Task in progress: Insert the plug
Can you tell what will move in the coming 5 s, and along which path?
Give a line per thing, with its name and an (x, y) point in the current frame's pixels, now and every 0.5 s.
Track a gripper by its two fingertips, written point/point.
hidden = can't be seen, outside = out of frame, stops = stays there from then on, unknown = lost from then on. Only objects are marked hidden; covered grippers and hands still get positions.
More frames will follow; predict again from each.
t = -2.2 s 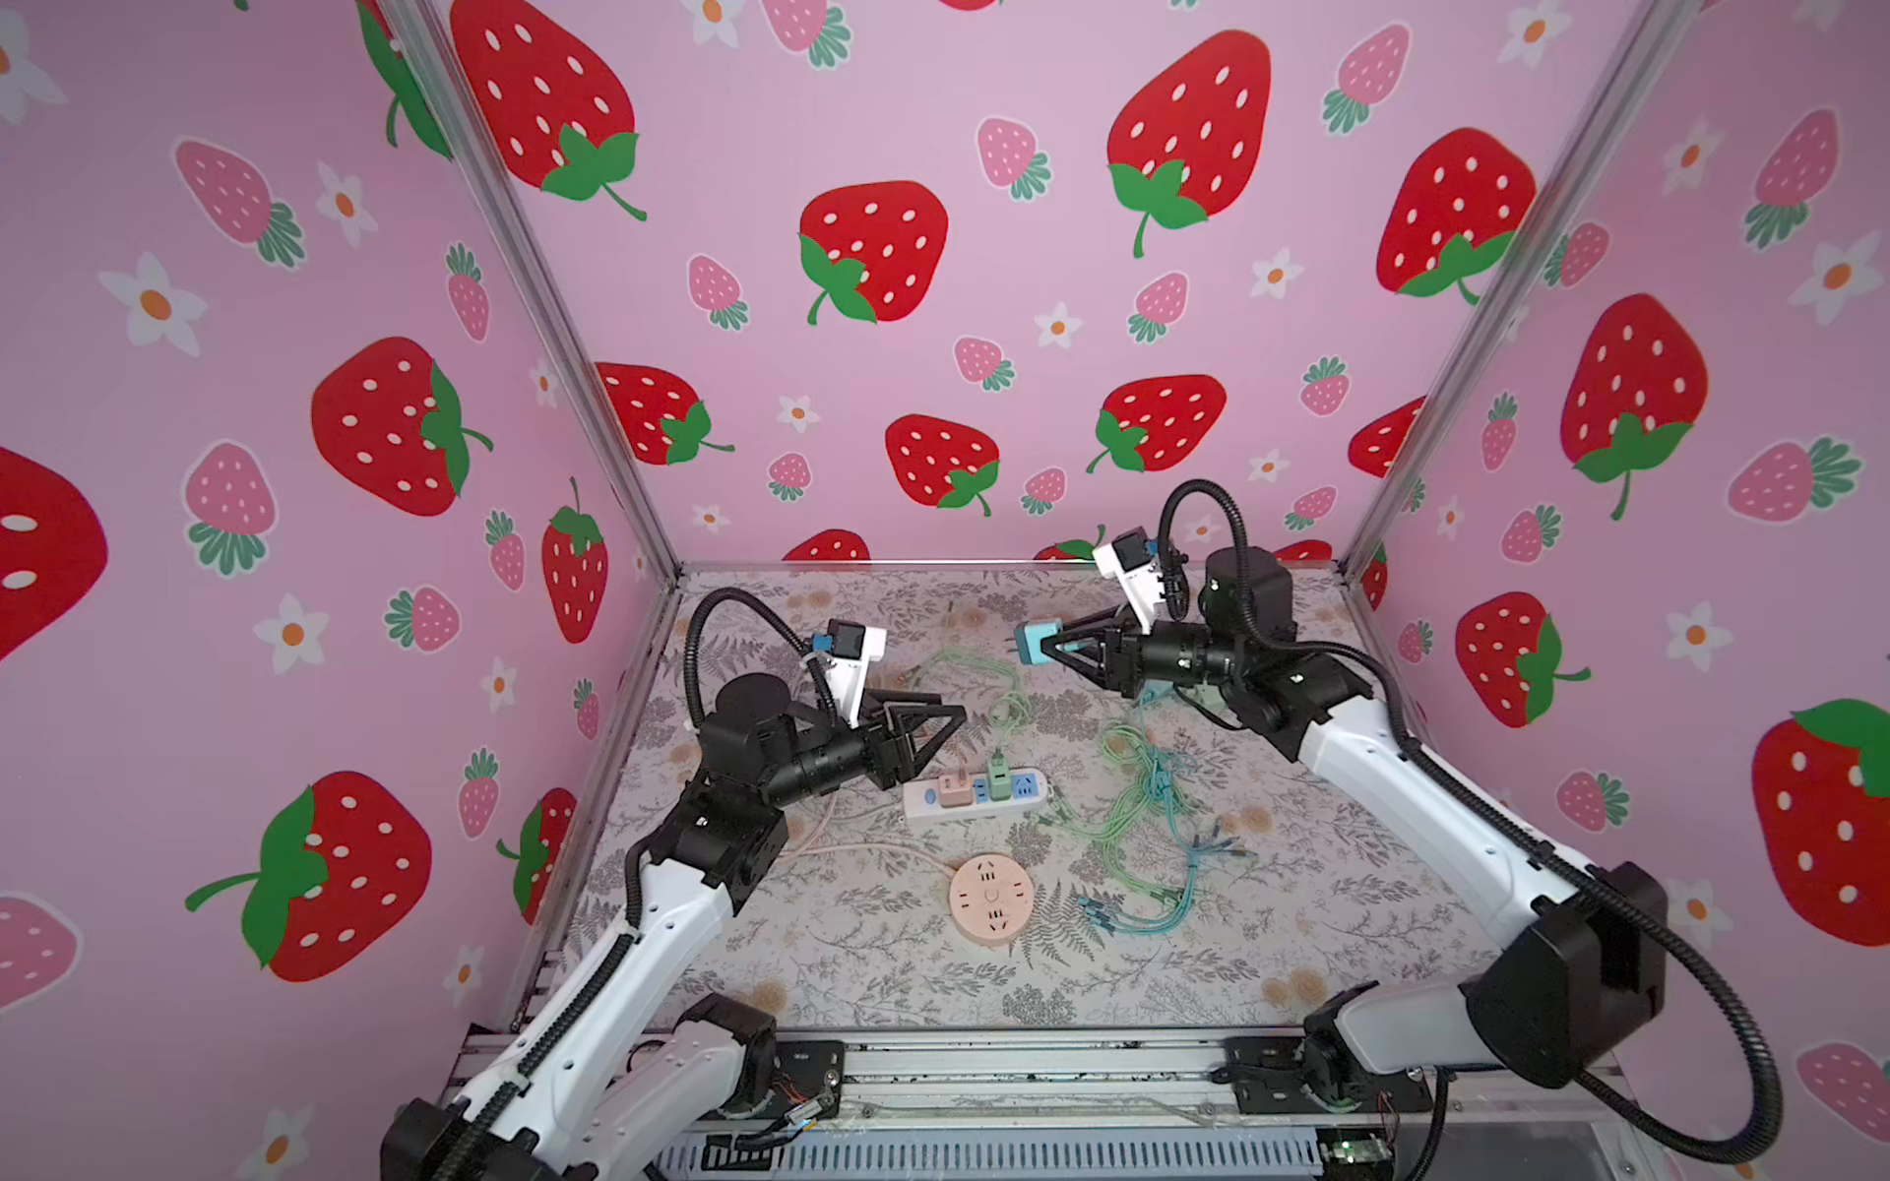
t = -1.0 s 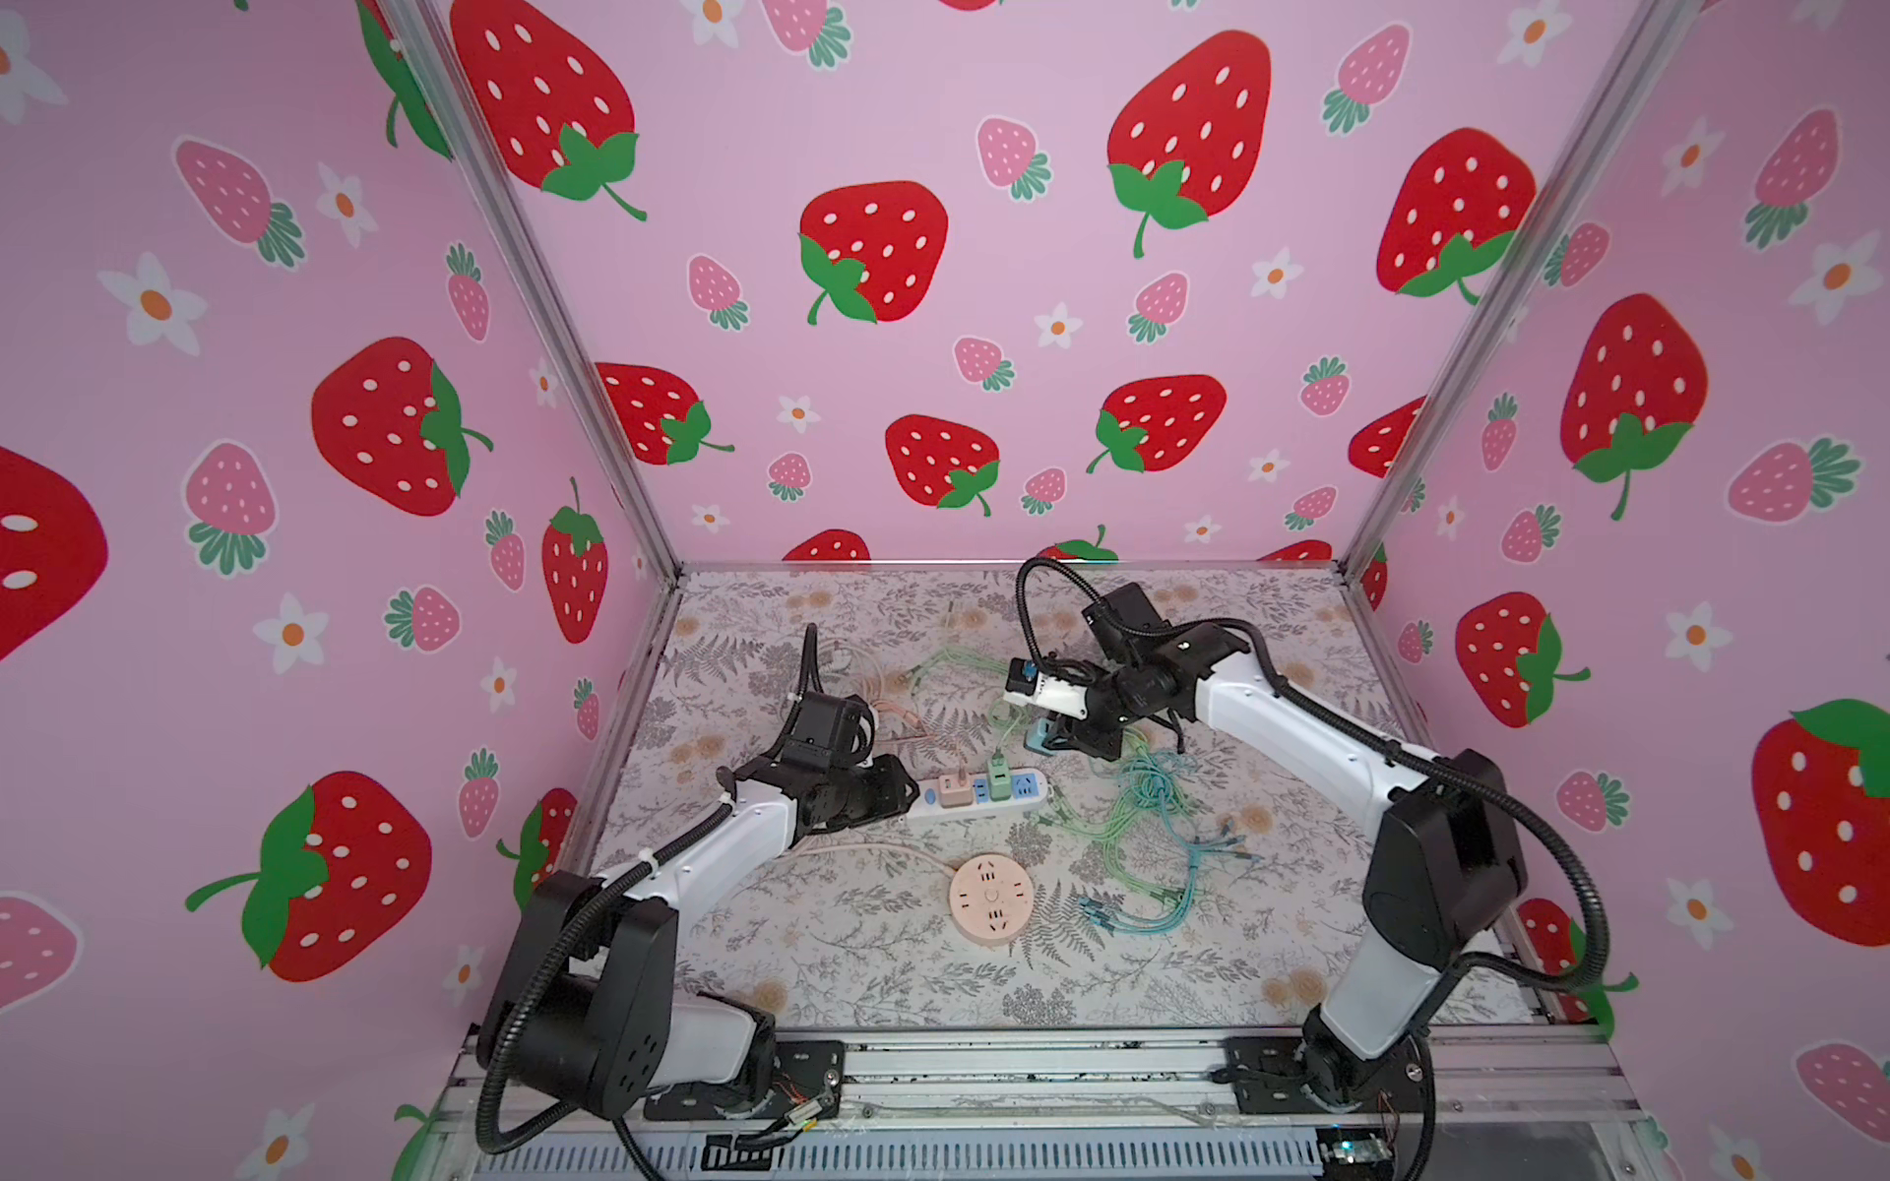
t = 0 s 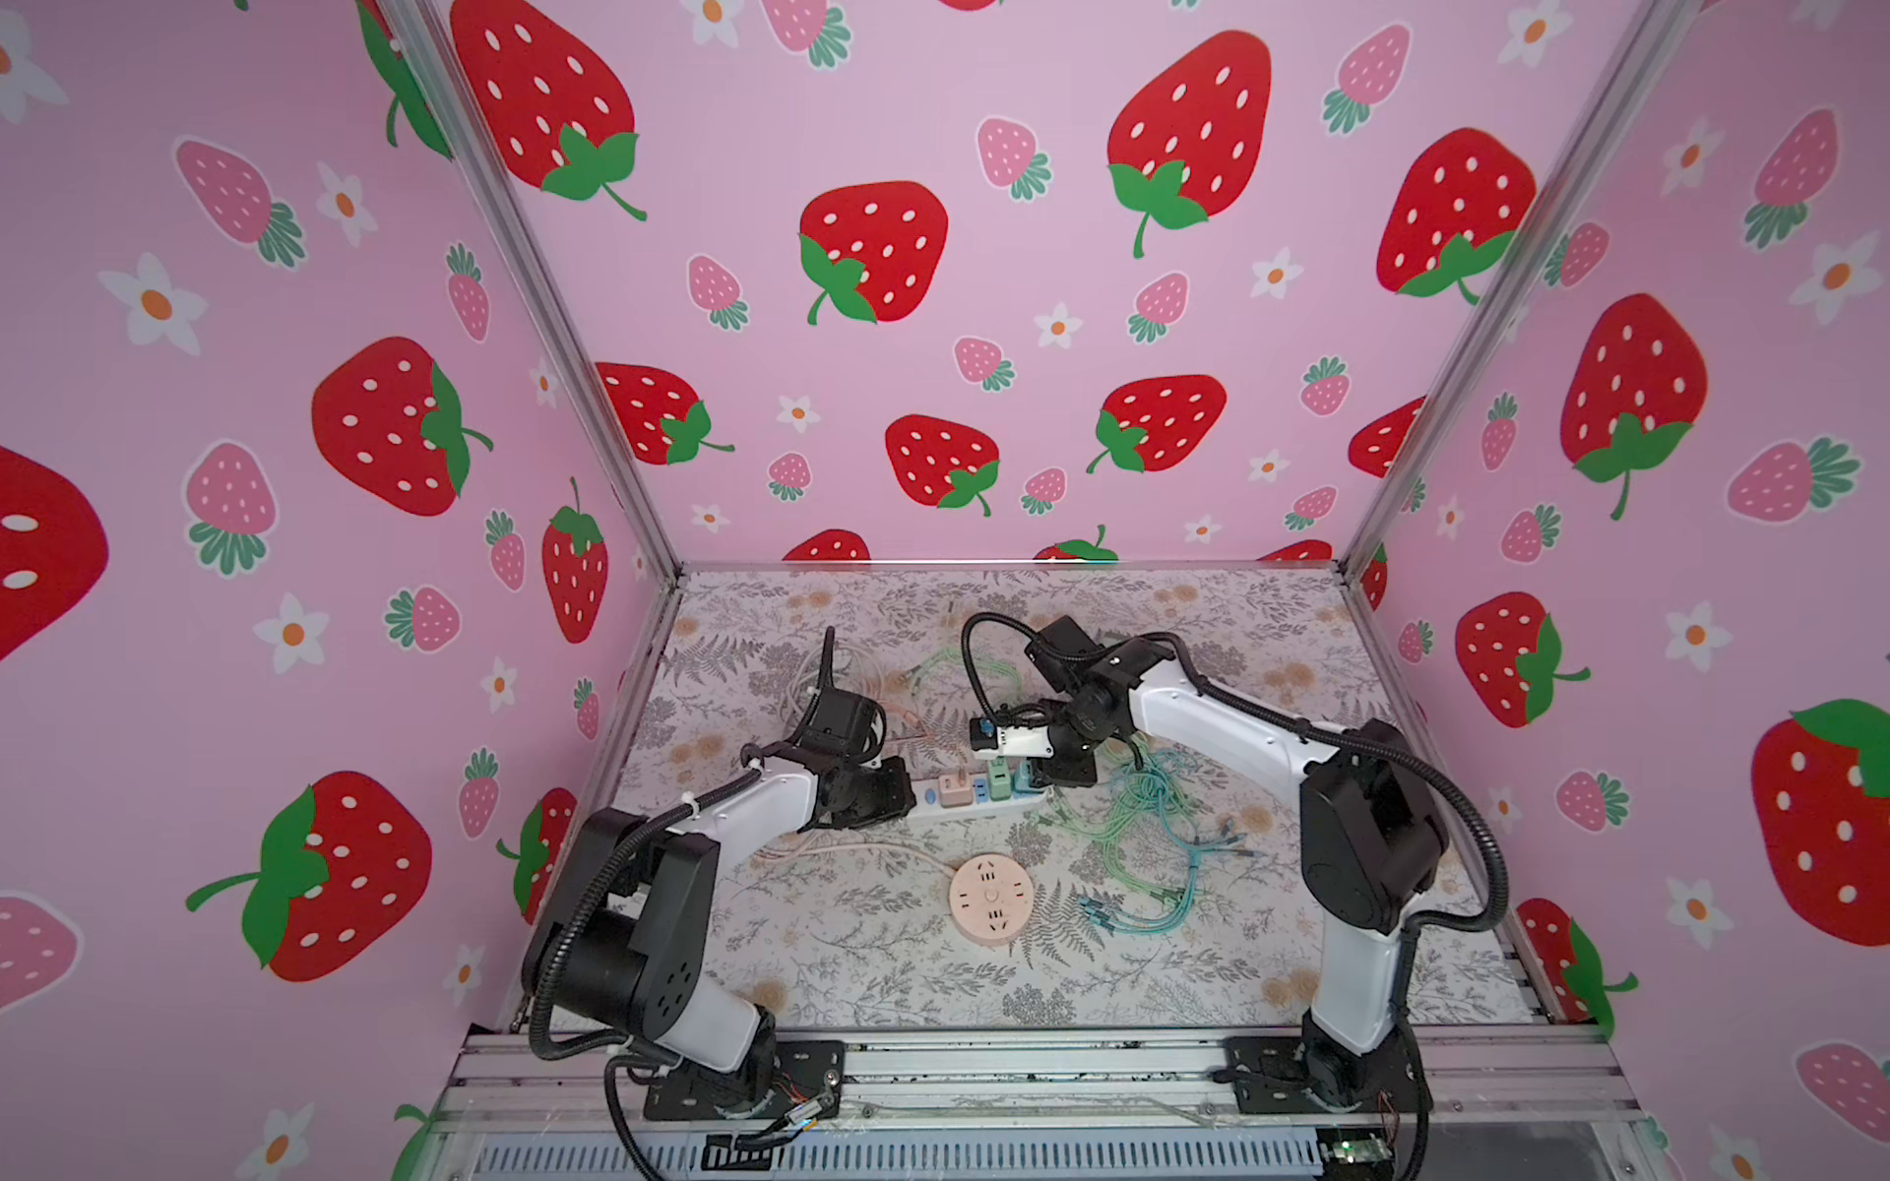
robot's left gripper: (901, 804)/(914, 800) (902, 800)/(915, 797) (903, 799)/(915, 796) (904, 797)/(915, 795) (903, 797)/(914, 795) (898, 798)/(909, 795) (874, 783)/(891, 779) (856, 757)/(890, 751) (858, 738)/(894, 734) stops
robot's right gripper: (1032, 785)/(1031, 768) (1029, 787)/(1029, 770) (1028, 787)/(1027, 770) (1027, 789)/(1026, 771) (1027, 789)/(1026, 770) (1031, 802)/(1033, 752) (1059, 821)/(1067, 769) (1077, 719)/(1116, 681) (1155, 681)/(1207, 683) (1187, 689)/(1232, 705) (1199, 693)/(1235, 721)

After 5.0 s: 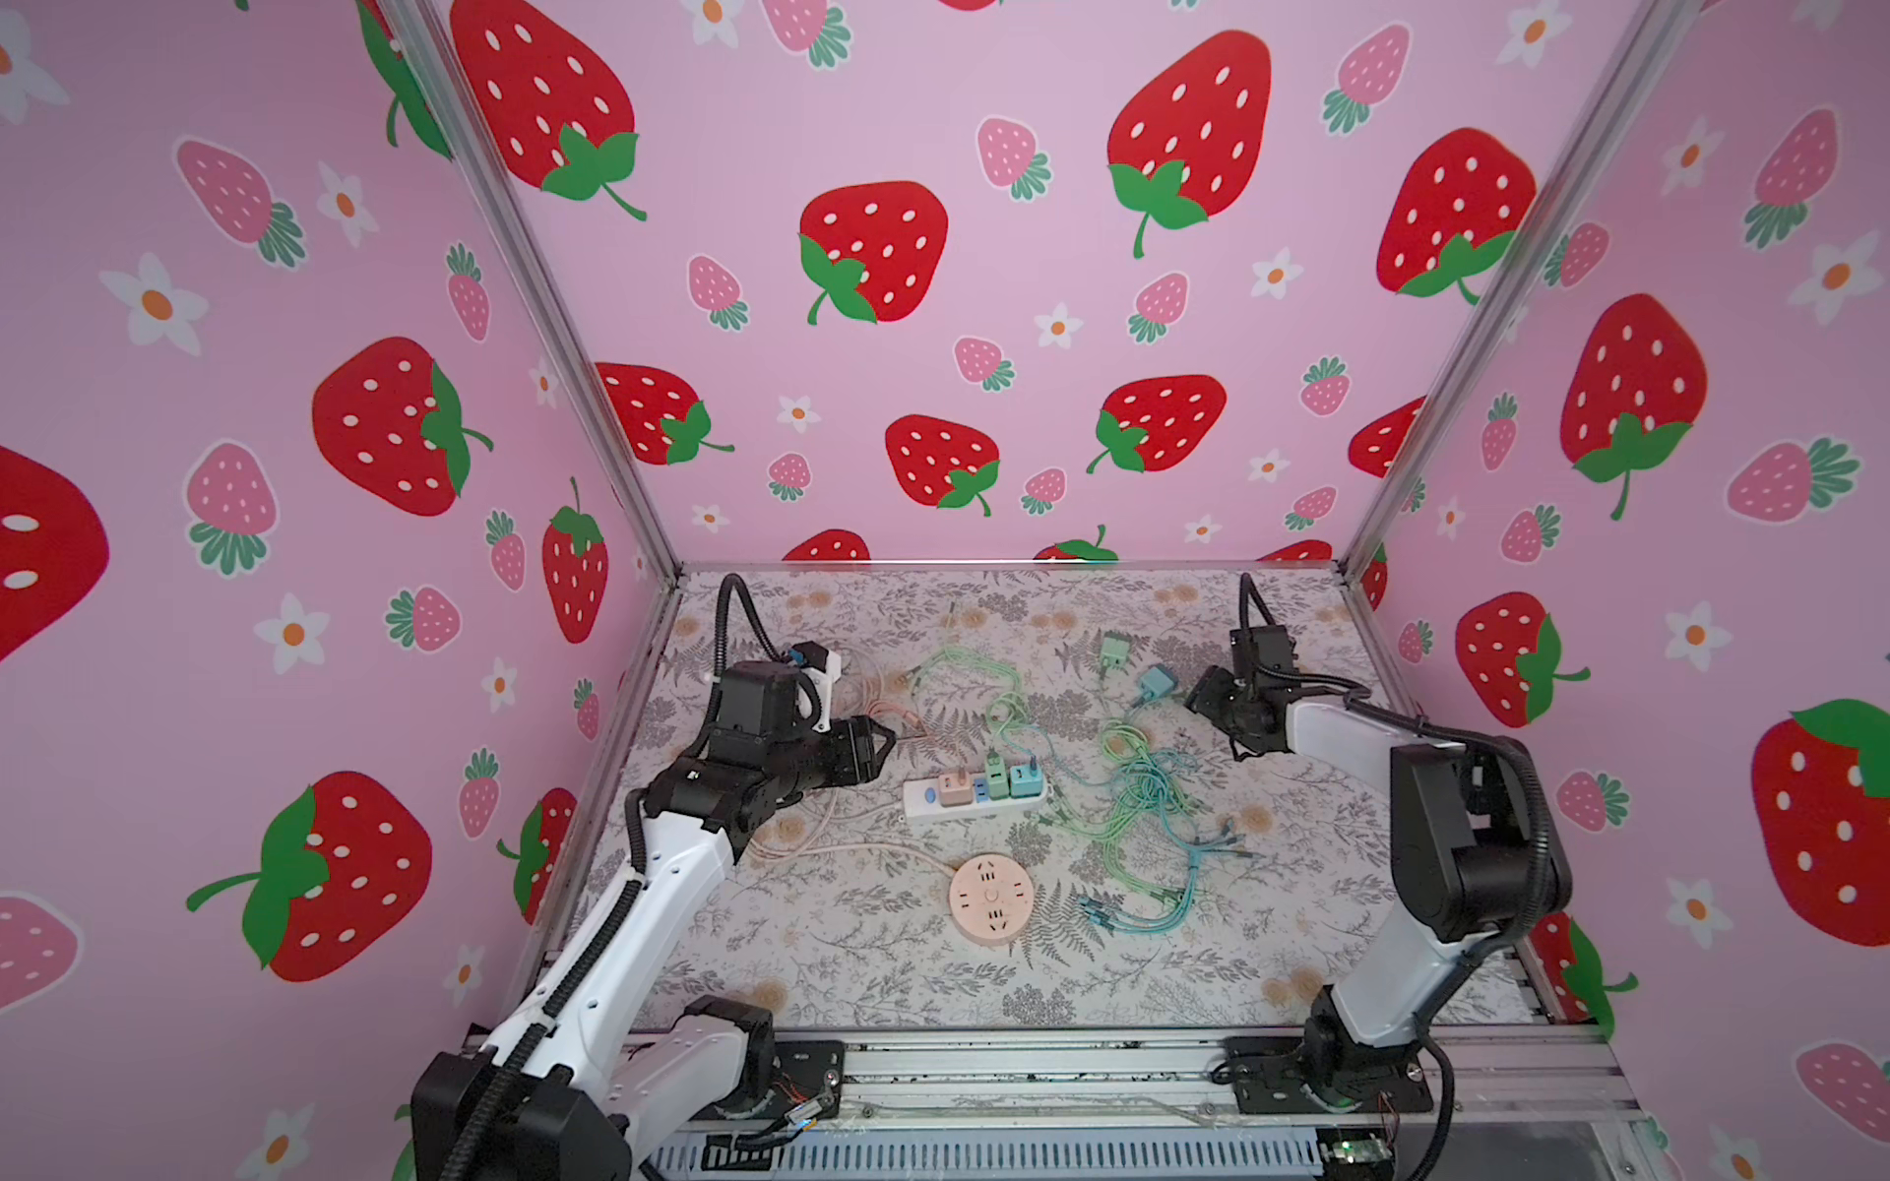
light green plug adapter: hidden hidden (1205, 691) (1202, 690) (1191, 675) (1195, 627) (1205, 564) (1216, 515) (1228, 478) (1131, 608) (1063, 685)
robot's left gripper: (855, 740)/(892, 737) (855, 740)/(892, 737) (858, 741)/(894, 738) (857, 740)/(893, 737) (858, 740)/(894, 737) (860, 736)/(896, 733) (866, 733)/(901, 730) (871, 734)/(905, 730) (877, 732)/(911, 729) (916, 695)/(946, 691) (967, 702)/(988, 698)
robot's right gripper: (1199, 693)/(1235, 721) (1200, 676)/(1226, 710) (1203, 675)/(1228, 709) (1202, 681)/(1226, 705) (1193, 690)/(1219, 702) (1183, 645)/(1210, 648) (1186, 566)/(1215, 559) (1198, 514)/(1228, 499) (1201, 499)/(1229, 474) (1112, 632)/(1124, 602) (1054, 711)/(1061, 680)

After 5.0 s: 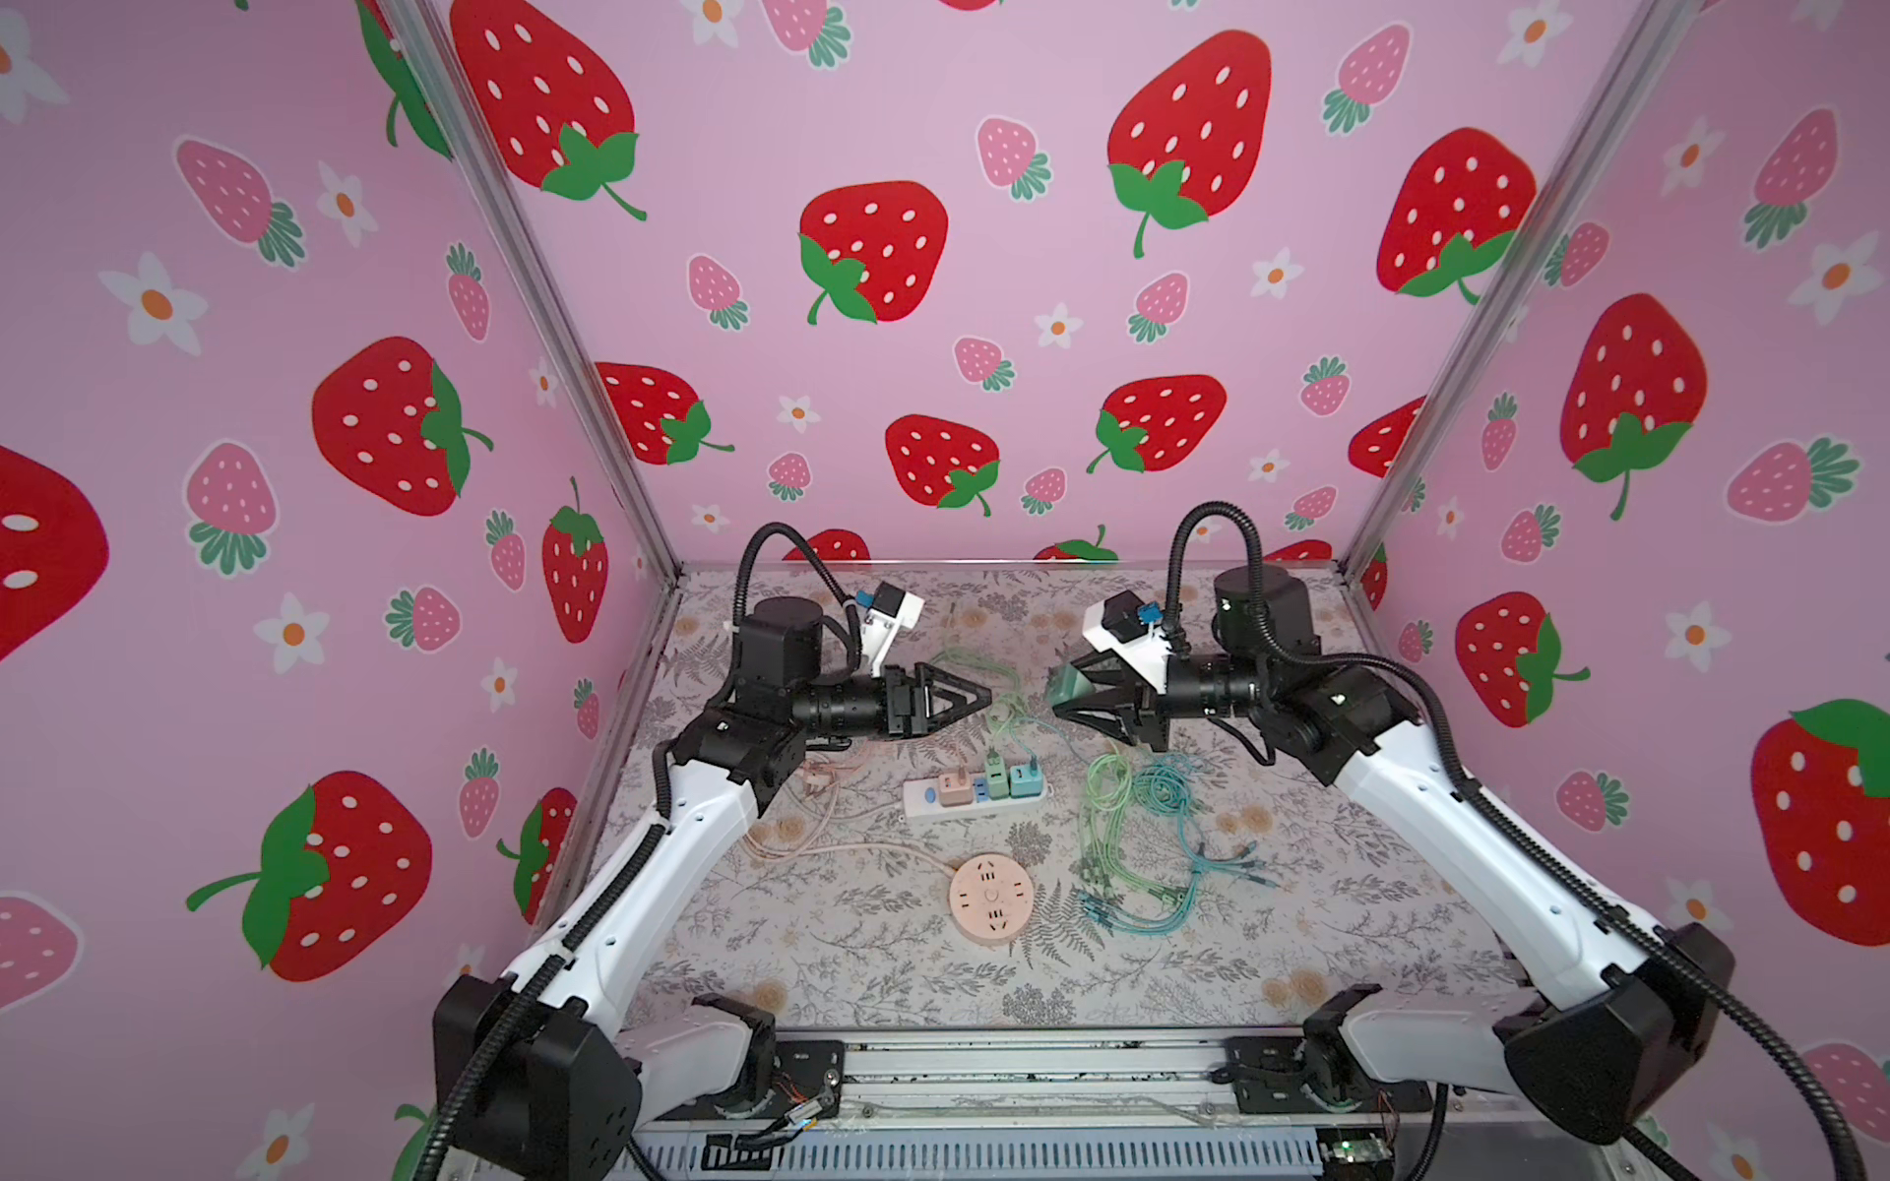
light green plug adapter: (1063, 685) (1036, 715) (1039, 715) (1039, 712) (1030, 687) (1022, 673) (1019, 670) (1022, 679) (1022, 682) (1016, 670) (1028, 720)
robot's left gripper: (967, 702)/(988, 698) (1005, 709)/(1024, 708) (1018, 718)/(1033, 716) (1020, 722)/(1029, 719) (1013, 687)/(1021, 688) (1004, 674)/(1010, 680) (1002, 673)/(1008, 682) (1005, 683)/(1011, 692) (1006, 685)/(1012, 696) (980, 715)/(995, 733) (920, 775)/(945, 781)
robot's right gripper: (1054, 710)/(1061, 679) (1027, 741)/(1033, 709) (1015, 743)/(1021, 710) (1017, 740)/(1025, 703) (1068, 720)/(1089, 675) (1046, 723)/(1052, 699) (1037, 692)/(1037, 677) (1034, 673)/(1030, 661) (1022, 686)/(1019, 678) (1022, 670)/(1026, 663) (1029, 721)/(1043, 715)

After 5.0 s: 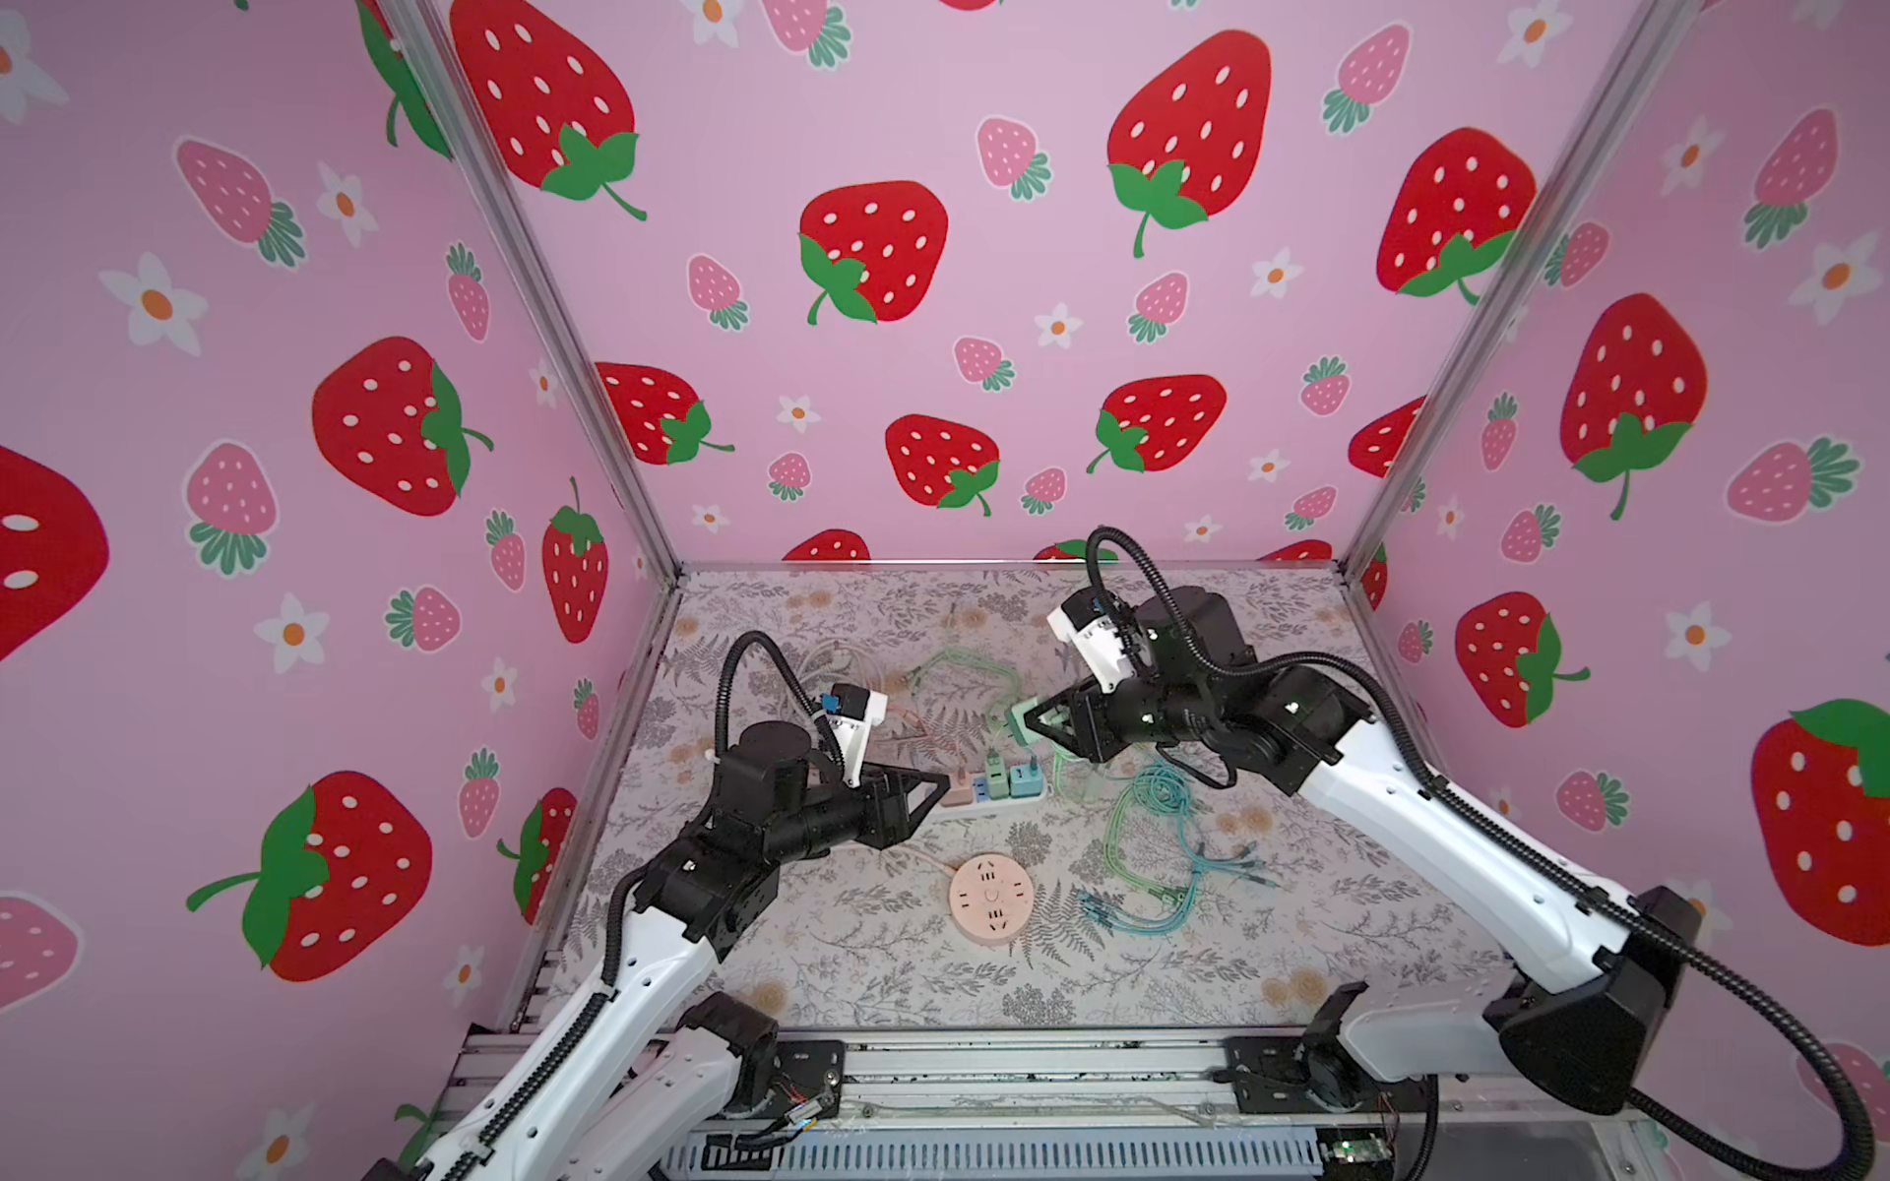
light green plug adapter: (1028, 720) (1034, 783) (941, 765) (871, 722) (930, 836) (949, 853) (963, 865) hidden hidden hidden hidden
robot's left gripper: (920, 775)/(945, 781) (901, 805)/(929, 804) (869, 833)/(898, 825) (825, 846)/(854, 832) (852, 875)/(870, 865) (900, 878)/(913, 872) (929, 884)/(938, 882) (940, 880)/(946, 879) (942, 883)/(945, 882) (943, 890)/(944, 889) (926, 881)/(927, 880)
robot's right gripper: (1029, 721)/(1043, 715) (1035, 801)/(1053, 793) (915, 746)/(933, 737) (846, 729)/(862, 719) (926, 840)/(942, 831) (955, 859)/(971, 850) (965, 874)/(983, 867) stops

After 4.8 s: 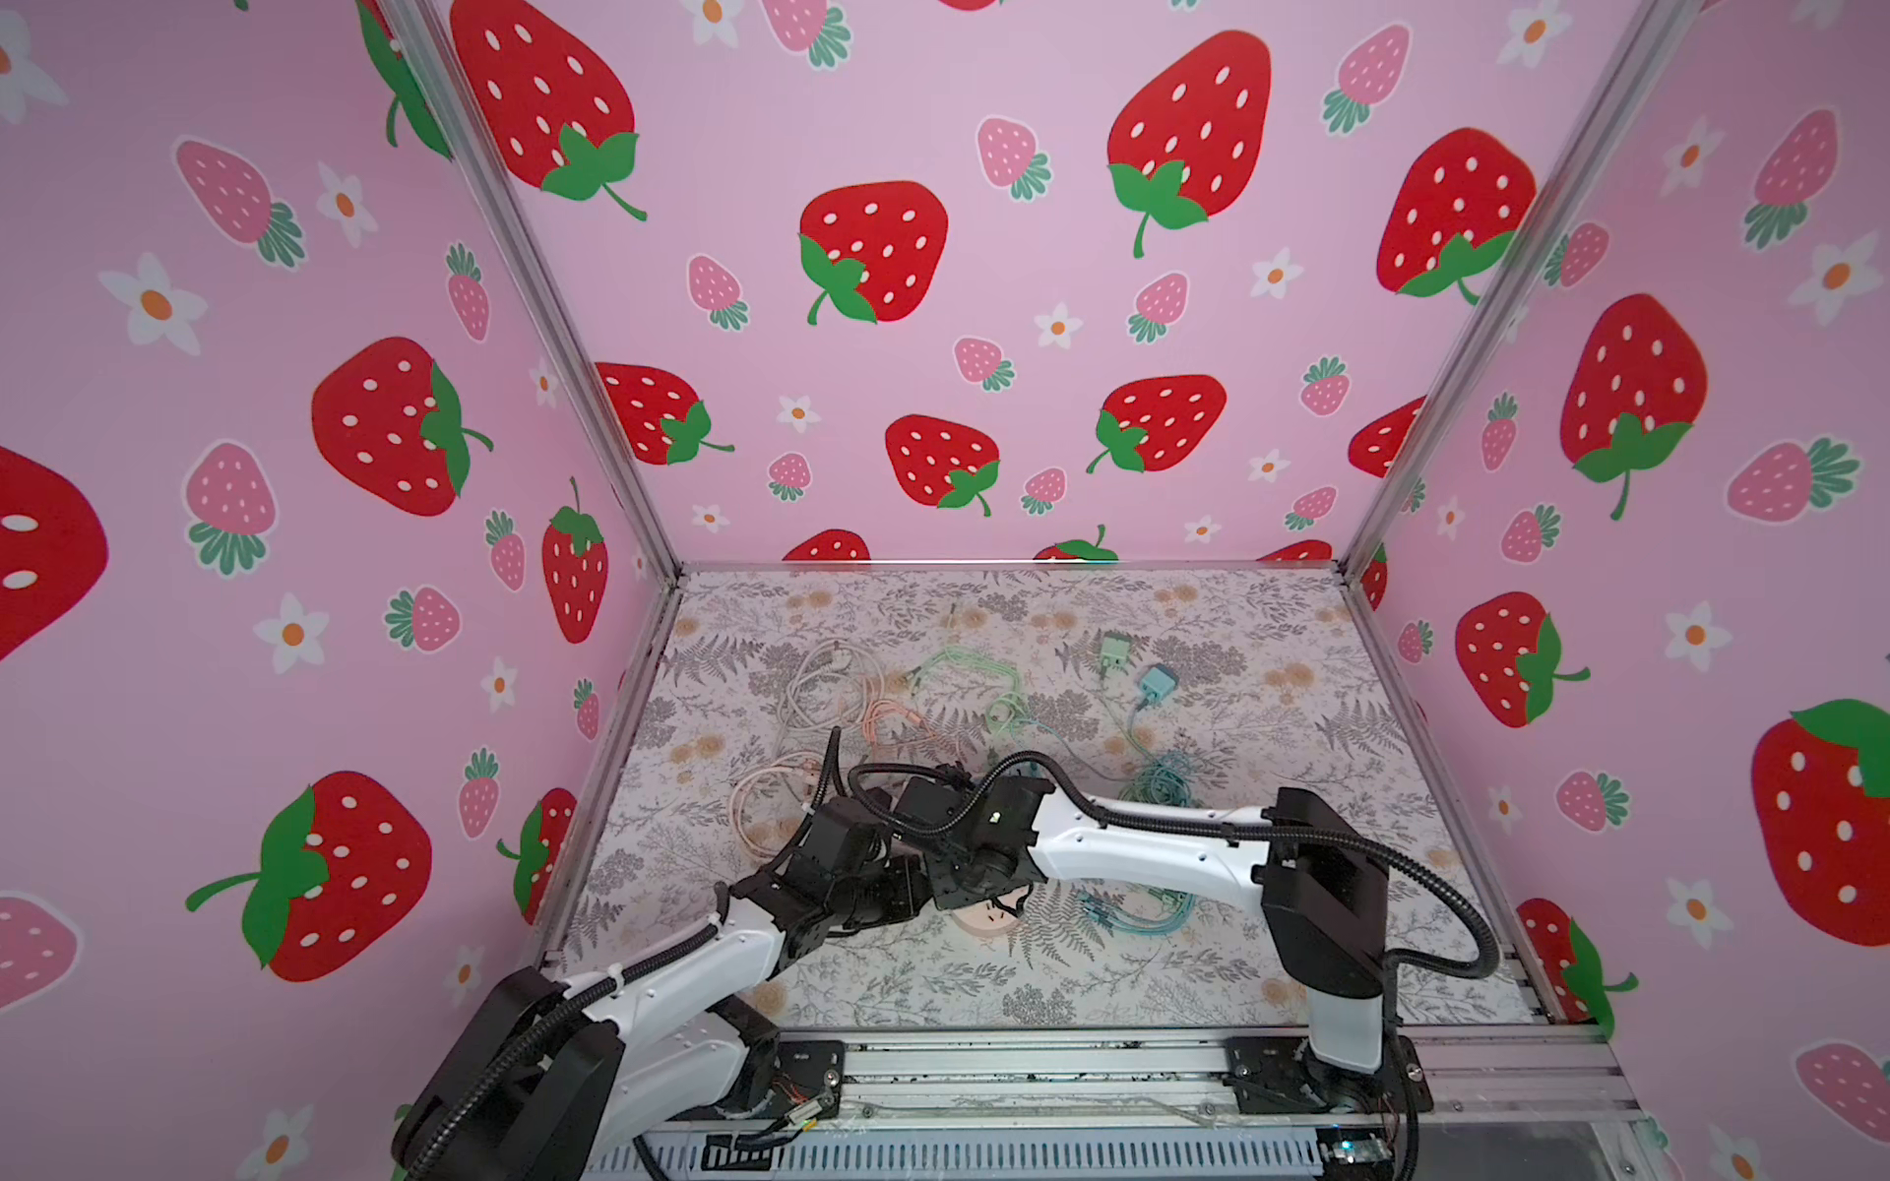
teal plug adapter: (1155, 682) (1155, 682) (1155, 682) (1155, 682) (1155, 682) hidden hidden hidden hidden (1143, 679) (1148, 624)
robot's left gripper: (934, 888)/(935, 888) (915, 892)/(916, 892) (896, 895)/(900, 894) (889, 900)/(897, 897) (889, 898)/(901, 895) (893, 878)/(909, 874) (893, 833)/(918, 830) (885, 784)/(928, 784) (884, 755)/(928, 756) stops
robot's right gripper: (957, 879)/(977, 875) (961, 885)/(980, 881) (956, 890)/(976, 884) (953, 886)/(971, 880) (942, 891)/(984, 872) (928, 881)/(980, 854) (1043, 748)/(1089, 740) (1136, 694)/(1186, 700) (1141, 678)/(1185, 690) (1136, 675)/(1171, 688) (1134, 667)/(1158, 674)

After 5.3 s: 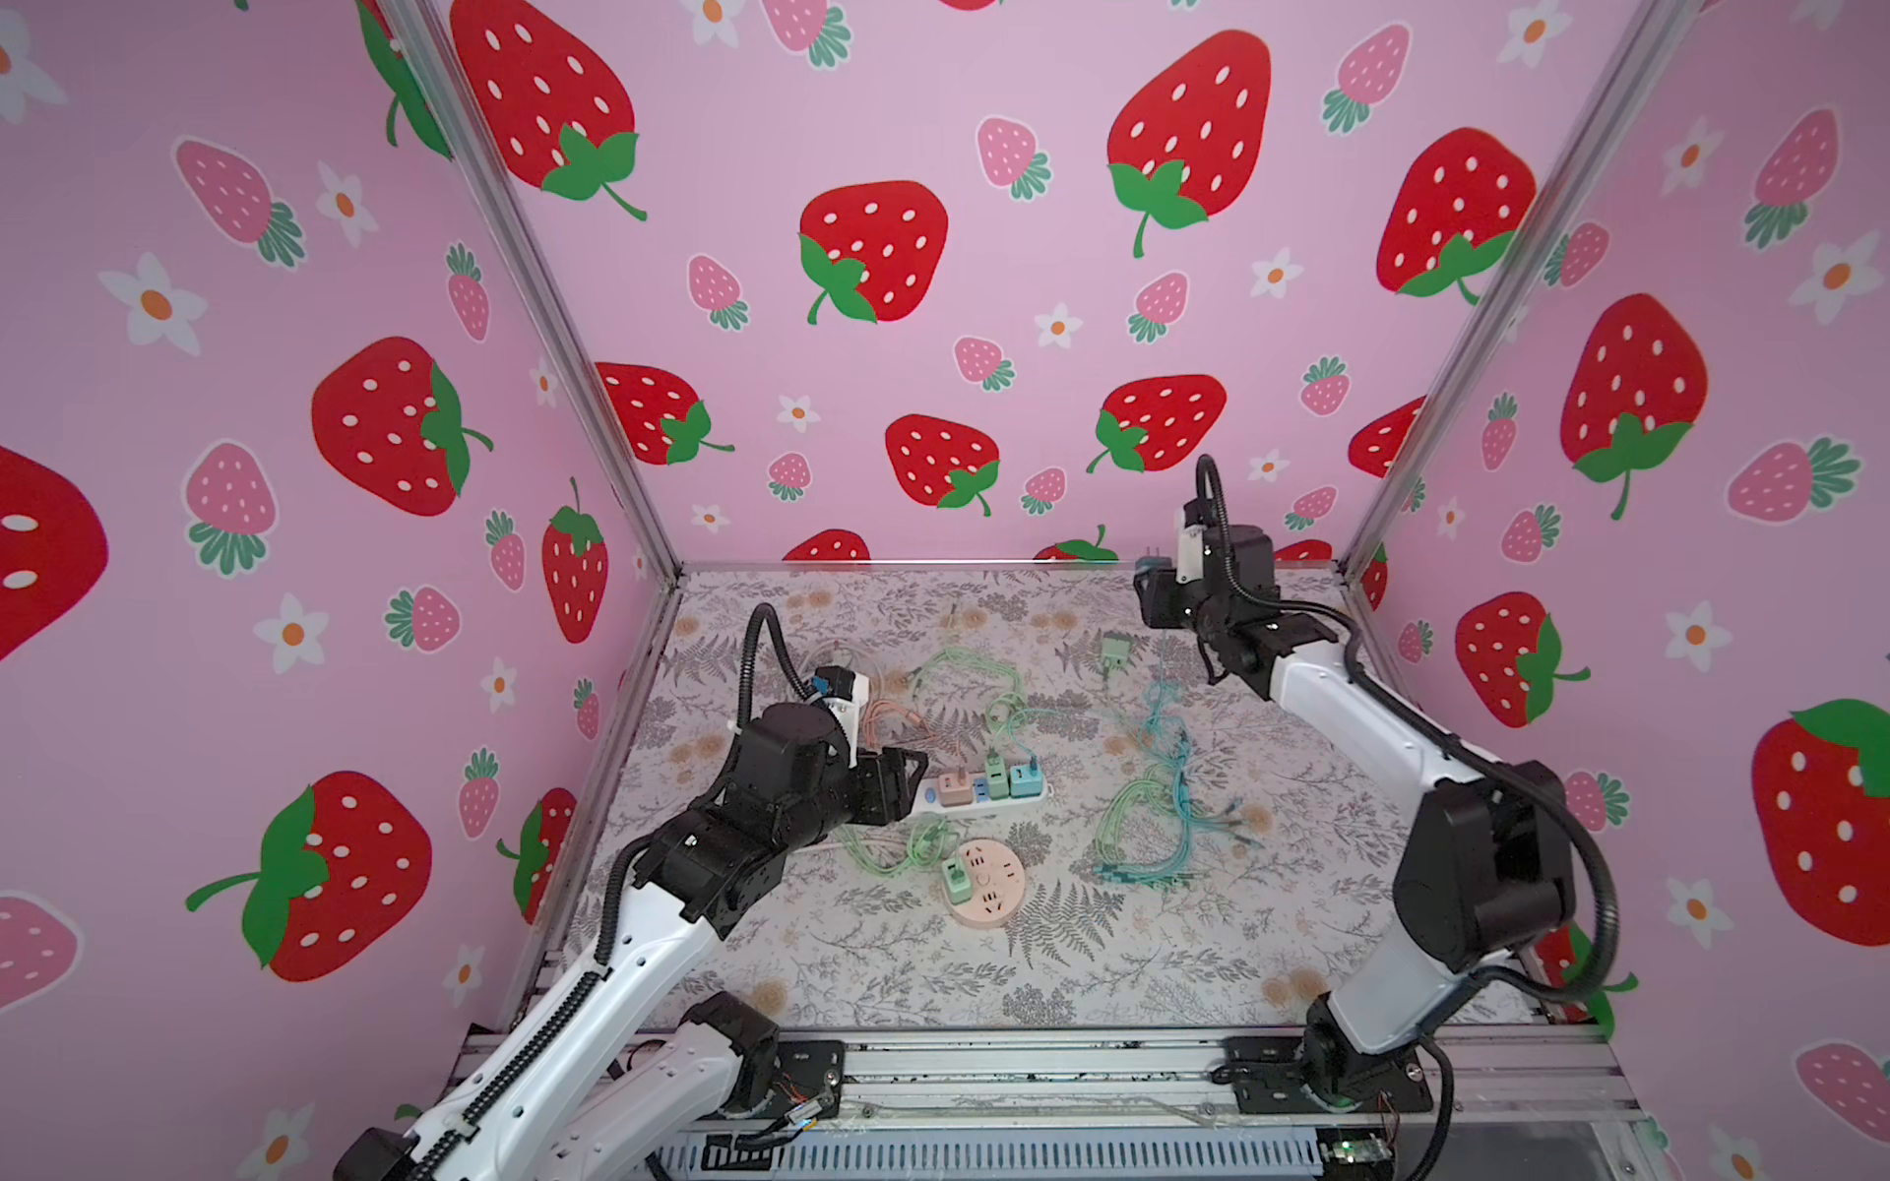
teal plug adapter: (1152, 576) (1190, 517) (1244, 447) (1279, 415) (1337, 387) (1289, 440) (1130, 648) (1079, 702) (1047, 739) (1039, 739) (1031, 722)
robot's left gripper: (879, 756)/(925, 759) (892, 757)/(936, 759) (899, 757)/(942, 761) (905, 759)/(947, 763) (915, 759)/(956, 762) (925, 763)/(965, 768) (974, 735)/(1010, 744) (1008, 706)/(1032, 711) (1022, 722)/(1037, 723) (1022, 726)/(1031, 726) (1012, 712)/(1022, 715)
robot's right gripper: (1140, 578)/(1167, 581) (1173, 526)/(1205, 511) (1236, 442)/(1279, 425) (1248, 445)/(1292, 426) (1337, 376)/(1395, 357) (1225, 488)/(1264, 463) (1113, 668)/(1134, 642) (1059, 726)/(1074, 694) (1026, 756)/(1038, 721) (1025, 753)/(1039, 718) (1084, 730)/(1112, 682)

